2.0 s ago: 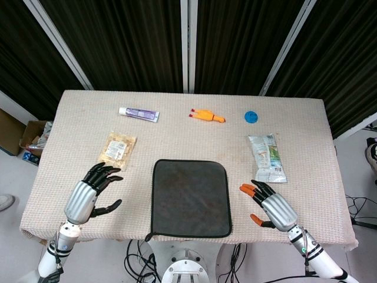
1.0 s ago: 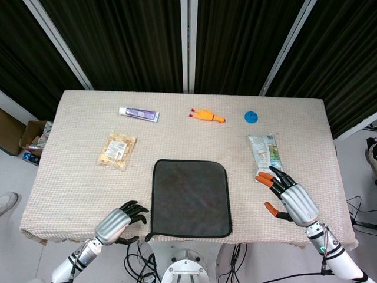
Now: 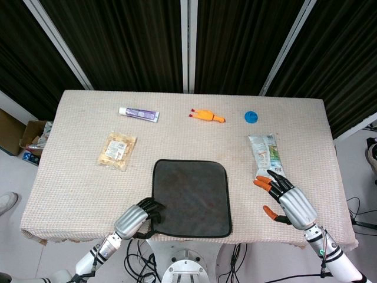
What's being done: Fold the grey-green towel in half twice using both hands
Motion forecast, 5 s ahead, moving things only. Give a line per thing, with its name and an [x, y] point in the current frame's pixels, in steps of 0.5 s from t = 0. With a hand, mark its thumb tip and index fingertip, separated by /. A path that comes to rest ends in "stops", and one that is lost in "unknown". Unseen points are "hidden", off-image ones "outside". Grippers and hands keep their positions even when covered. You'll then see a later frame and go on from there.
grey-green towel: [191, 199] [191, 199] [191, 198] [191, 198] [190, 197] [188, 188] [187, 182] [186, 180] stops
left robot hand: [154, 232]/[160, 222] [157, 230]/[158, 225] [156, 228]/[156, 224] [156, 228]/[155, 223] [154, 226]/[153, 222] [147, 208]/[148, 202] [146, 194]/[148, 188] [148, 185]/[150, 178] [147, 179]/[150, 173] [147, 172]/[153, 157] [134, 168]/[138, 149]
right robot hand: [265, 207]/[254, 182] [260, 212]/[249, 192] [245, 231]/[235, 221] [229, 234]/[224, 229] [226, 232]/[222, 229] [222, 216]/[219, 212] [219, 199]/[218, 195] [216, 188]/[215, 184] [218, 181]/[217, 176] [218, 178]/[218, 174] [219, 172]/[219, 167]

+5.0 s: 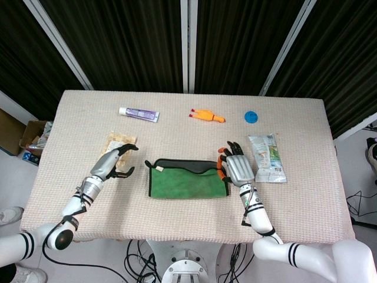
grey-green towel: [188, 179] [190, 178] [190, 178] [190, 178] [190, 178] [190, 178] [190, 178] [202, 178] [197, 178] [191, 178] [190, 178]
left robot hand: [134, 168]/[138, 149] [122, 174]/[125, 155] [115, 178]/[118, 159] [110, 183]/[113, 162] [104, 184]/[106, 163] [101, 184]/[103, 163] [99, 184]/[100, 163] [96, 183]/[98, 162] [94, 184]/[96, 163] [92, 185]/[94, 164] [90, 185]/[92, 164]
right robot hand: [219, 172]/[219, 167] [223, 168]/[223, 163] [225, 168]/[221, 158] [231, 179]/[220, 163] [233, 178]/[223, 168] [225, 177]/[218, 171] [221, 176]/[216, 172] [233, 174]/[228, 170] [207, 175]/[202, 171] [180, 178]/[176, 174] [173, 180]/[158, 169]

